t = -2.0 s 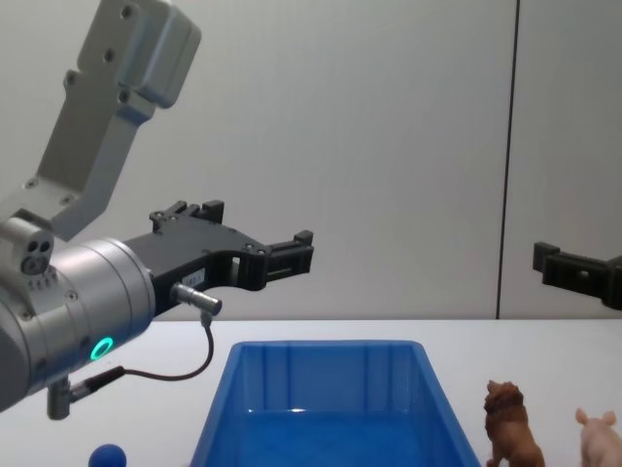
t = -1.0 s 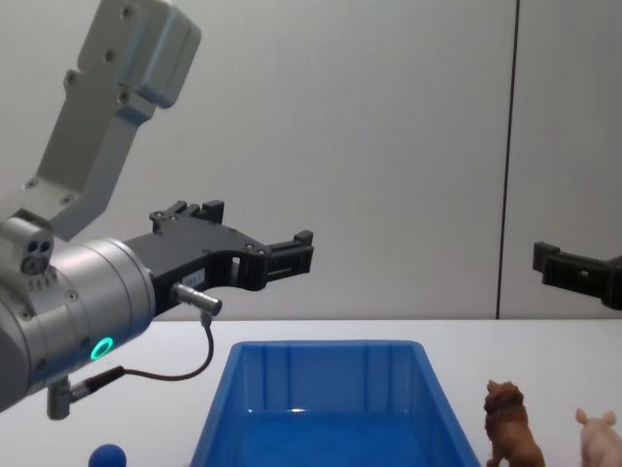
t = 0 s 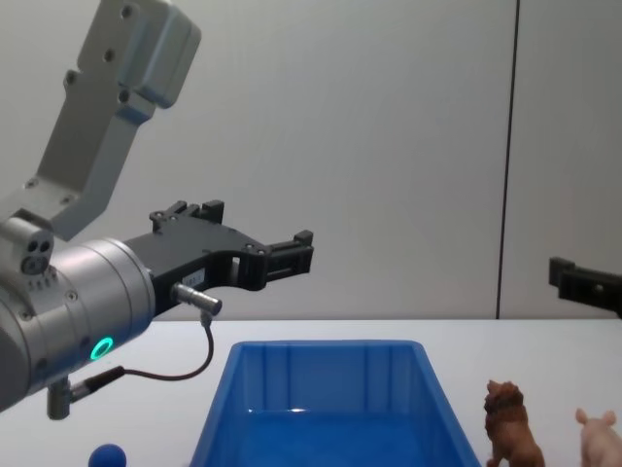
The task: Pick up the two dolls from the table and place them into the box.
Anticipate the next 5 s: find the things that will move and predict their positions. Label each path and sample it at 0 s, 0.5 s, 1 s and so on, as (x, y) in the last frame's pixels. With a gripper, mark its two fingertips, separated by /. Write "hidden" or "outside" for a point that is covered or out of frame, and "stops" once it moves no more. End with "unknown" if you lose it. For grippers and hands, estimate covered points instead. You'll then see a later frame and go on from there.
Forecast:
pink toy pig: (603, 448) (603, 448) (603, 448) (603, 448) (603, 447) (599, 434) (578, 372) (557, 311) (486, 278) (401, 325) (302, 424)
right gripper: (560, 266)/(620, 246) (584, 331)/(620, 307) (591, 392)/(620, 364) (593, 449)/(620, 416) (591, 465)/(620, 438) (596, 452)/(618, 436) (571, 385)/(599, 371) (546, 319)/(579, 306) (474, 284)/(508, 273) (405, 277)/(453, 265) (394, 286)/(470, 267)

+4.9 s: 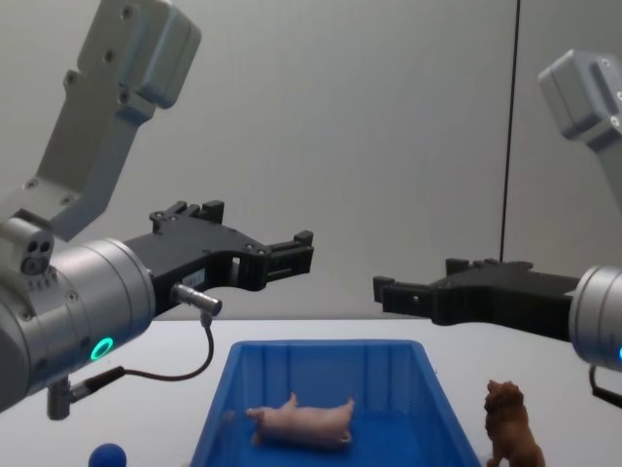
brown toy lion: (512, 432) (512, 432) (512, 432) (512, 432) (512, 432) (512, 432) (515, 425) (505, 382) (461, 352) (396, 421) (330, 464)
right gripper: (383, 285)/(457, 266) (440, 291)/(521, 270) (494, 325)/(581, 301) (515, 389)/(604, 361) (496, 449)/(580, 415) (487, 458)/(555, 432) (508, 451)/(556, 431) (508, 405)/(544, 390) (464, 335)/(503, 321) (399, 316)/(450, 300) (370, 314)/(438, 293)

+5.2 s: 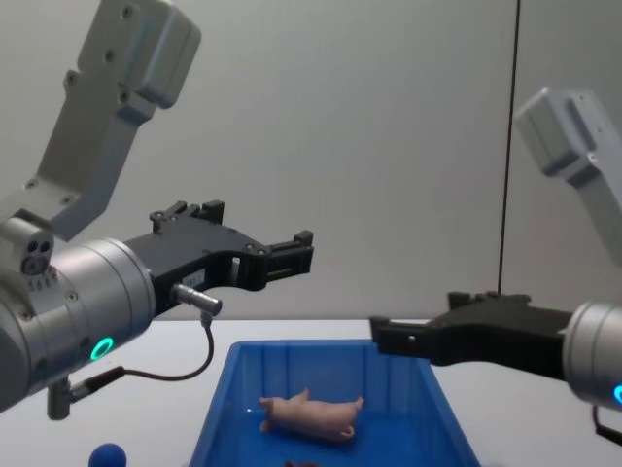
blue rounded toy figure: (108, 461) (108, 461) (108, 461) (108, 461) (108, 461) hidden hidden (111, 459) (122, 427) (168, 350) (242, 270)
left gripper: (214, 207)/(304, 238) (214, 207)/(304, 238) (205, 213)/(295, 244) (151, 252)/(241, 279) (110, 311)/(201, 336) (89, 373)/(178, 397) (87, 421)/(158, 441) (97, 435)/(139, 447) (107, 394)/(136, 401) (154, 314)/(180, 320) (225, 234)/(252, 241)
right gripper: (379, 325)/(459, 300) (453, 325)/(538, 301) (487, 324)/(577, 301) (497, 323)/(588, 300) (501, 323)/(592, 300) stops

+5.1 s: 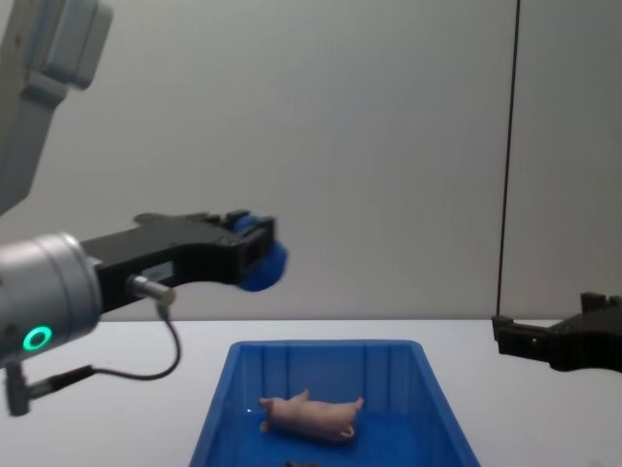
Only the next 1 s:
blue rounded toy figure: (257, 254) (277, 369) (290, 438)
left gripper: (239, 218)/(266, 225) (276, 191)/(337, 205) (298, 175)/(379, 194)

